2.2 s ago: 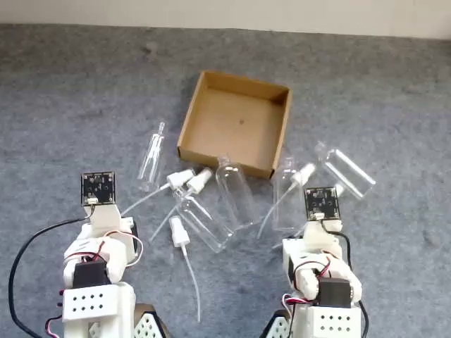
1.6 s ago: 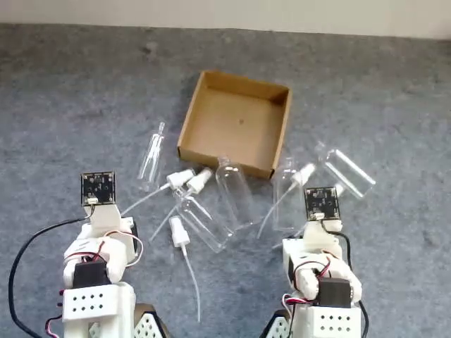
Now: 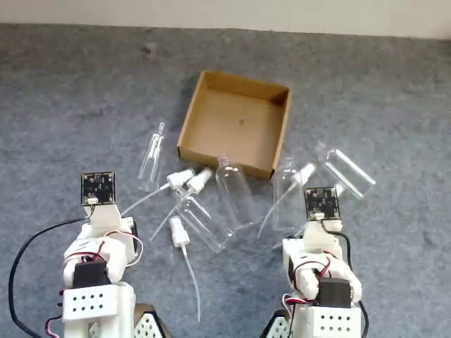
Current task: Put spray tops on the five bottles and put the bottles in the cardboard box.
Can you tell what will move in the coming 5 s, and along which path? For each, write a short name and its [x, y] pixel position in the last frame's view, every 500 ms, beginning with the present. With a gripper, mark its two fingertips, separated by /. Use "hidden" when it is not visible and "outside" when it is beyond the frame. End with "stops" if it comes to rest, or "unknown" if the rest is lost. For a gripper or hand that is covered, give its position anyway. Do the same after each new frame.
clear plastic bottle: [345, 170] [345, 170] [345, 170] [345, 170] [345, 170] [345, 170] [345, 170] [345, 170] hidden [343, 172] [347, 181]
clear plastic bottle: [287, 195] [287, 195] [287, 195] [287, 195] [287, 195] [287, 195] [288, 191] [289, 185] stops
white spray top with tube: [289, 192] [289, 192] [289, 192] [289, 192] [289, 192] [289, 192] [294, 197] [303, 205] [302, 206] [301, 207] [297, 210]
white spray top with tube: [316, 213] [316, 213] [316, 213] [316, 213] [316, 213] [316, 213] [316, 213] [316, 213] [316, 213] [315, 214] [307, 221]
left gripper: [107, 227]/[114, 227] [107, 227]/[114, 227] [107, 227]/[114, 227] [107, 227]/[114, 227] [107, 227]/[114, 227] [107, 227]/[114, 227] [103, 229]/[110, 229] [97, 232]/[104, 234] stops
right gripper: [309, 238]/[316, 238] [309, 238]/[316, 238] [309, 238]/[316, 238] [309, 238]/[316, 238] [309, 238]/[316, 238] [309, 238]/[316, 238] [307, 229]/[319, 229] [304, 214]/[326, 213] [320, 191]/[345, 179] [335, 179]/[360, 160] [343, 191]/[364, 176]

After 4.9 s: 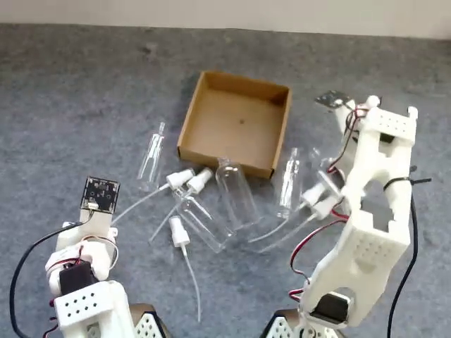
clear plastic bottle: [333, 178] [405, 193] [409, 196] hidden hidden hidden hidden [421, 241] [419, 242] [411, 236] [402, 227]
left gripper: [97, 232]/[104, 234] [97, 232]/[104, 234] [97, 232]/[104, 234] [97, 232]/[104, 234] [97, 232]/[104, 234] [97, 232]/[104, 234] [97, 232]/[104, 234] [97, 232]/[104, 234] [97, 232]/[104, 234] [97, 232]/[104, 234] [103, 224]/[112, 228]
right gripper: [330, 189]/[350, 173] [397, 201]/[419, 187] [396, 200]/[419, 188] [388, 190]/[413, 181] [394, 200]/[422, 199] [407, 207]/[433, 206] [420, 227]/[445, 218] [421, 238]/[443, 225] [413, 246]/[435, 232] [402, 241]/[425, 228] [388, 221]/[412, 212]

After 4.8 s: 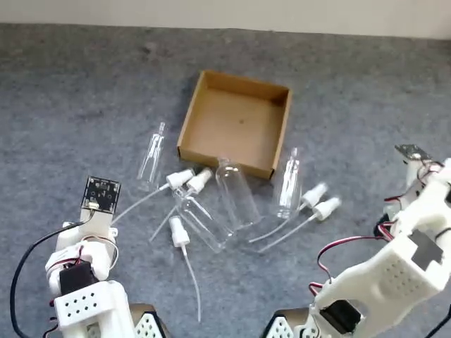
clear plastic bottle: [402, 227] hidden hidden hidden hidden hidden hidden [182, 174] [178, 186] [174, 197] [178, 196]
white spray top with tube: [162, 189] [162, 189] [162, 189] [162, 189] hidden hidden [119, 130] [67, 135] [87, 133] [108, 130] [130, 138]
left gripper: [97, 232]/[104, 234] [111, 213]/[123, 219] [149, 165]/[167, 181] [165, 170]/[177, 187] [163, 169]/[173, 180] [135, 135]/[149, 139] [102, 93]/[126, 92] [21, 107]/[55, 92] [48, 106]/[78, 94] [75, 106]/[101, 97] [101, 116]/[126, 109]
right gripper: [392, 232]/[415, 221] [383, 203]/[407, 198] [385, 204]/[409, 199] [385, 204]/[409, 199] [385, 204]/[409, 199] [387, 205]/[411, 200] [296, 131]/[324, 127] [164, 190]/[191, 166] [160, 200]/[186, 177] [155, 211]/[181, 188] [156, 208]/[183, 186]

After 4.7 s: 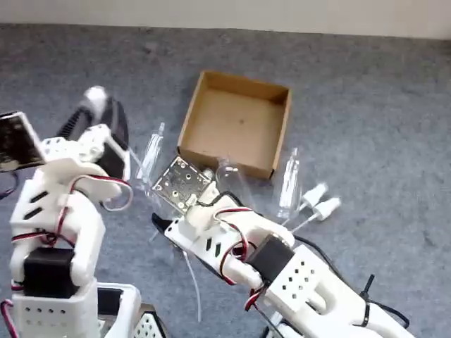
clear plastic bottle: [173, 202] [182, 192] [192, 182] [207, 166] [218, 133] [197, 104] [193, 127] [225, 79] [217, 80] stops
white spray top with tube: [116, 129] [139, 144] [161, 155] [185, 140] [208, 99] [188, 72] [189, 92] [225, 47] [216, 54] [216, 57] [218, 58]
left gripper: [86, 106]/[111, 98] [112, 123]/[136, 117] [137, 138]/[161, 133] [148, 142]/[173, 137] [134, 145]/[168, 142] [160, 156]/[212, 174] [156, 145]/[203, 176] [144, 155]/[168, 169] [139, 146]/[147, 143] stops
right gripper: [153, 215]/[179, 193] [158, 204]/[186, 182] [166, 192]/[195, 170] [185, 171]/[215, 153] [195, 132]/[230, 123] [174, 114]/[210, 100] [169, 123]/[208, 111] [202, 67]/[241, 65] [200, 68]/[229, 66] [200, 66]/[230, 66] [202, 67]/[233, 67]

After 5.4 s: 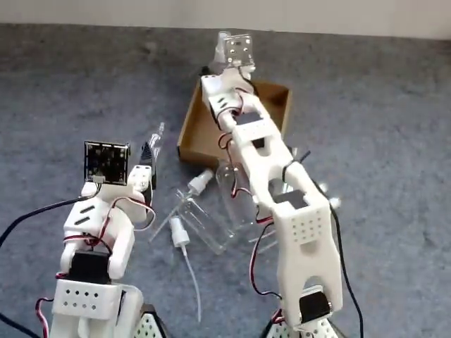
clear plastic bottle: [289, 185] [289, 185] [289, 185] [289, 185] [289, 185] [289, 185] [291, 185] [366, 182] hidden hidden hidden
white spray top with tube: [297, 210] [297, 210] [297, 210] [297, 210] [297, 210] [297, 210] [302, 215] [314, 230] stops
white spray top with tube: [308, 221] [308, 221] [308, 221] [308, 221] [308, 221] [308, 221] [311, 226] [322, 247] stops
right gripper: [204, 67]/[240, 67] [203, 43]/[241, 45] [217, 11]/[257, 11] [271, 48]/[310, 44] [296, 121]/[330, 121] [279, 175]/[311, 176] [281, 181]/[307, 183] [357, 175]/[381, 182] [403, 204]/[428, 209] [399, 202]/[425, 207] [393, 197]/[419, 203]

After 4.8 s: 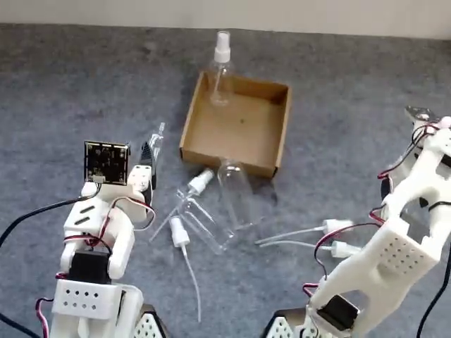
clear plastic bottle: [204, 223] [204, 223] [204, 223] [204, 223] [204, 223] [204, 223] [204, 223] [206, 221] [210, 219] stops
white spray top with tube: [186, 257] [186, 257] [186, 257] [186, 257] [186, 257] [186, 257] [186, 257] [188, 256] [192, 255] [196, 254] [180, 258]
left gripper: [139, 146]/[147, 142] [139, 146]/[147, 142] [139, 146]/[147, 142] [139, 146]/[147, 142] [139, 146]/[147, 142] [141, 153]/[153, 151] [151, 189]/[168, 192] [161, 214]/[179, 218] [167, 219]/[186, 223] [174, 225]/[192, 228] [170, 231]/[188, 237]
right gripper: [395, 196]/[421, 201] [390, 199]/[416, 206] [394, 203]/[420, 209] [396, 204]/[422, 207] [396, 204]/[421, 205] [393, 195]/[417, 198] [388, 186]/[412, 190] stops

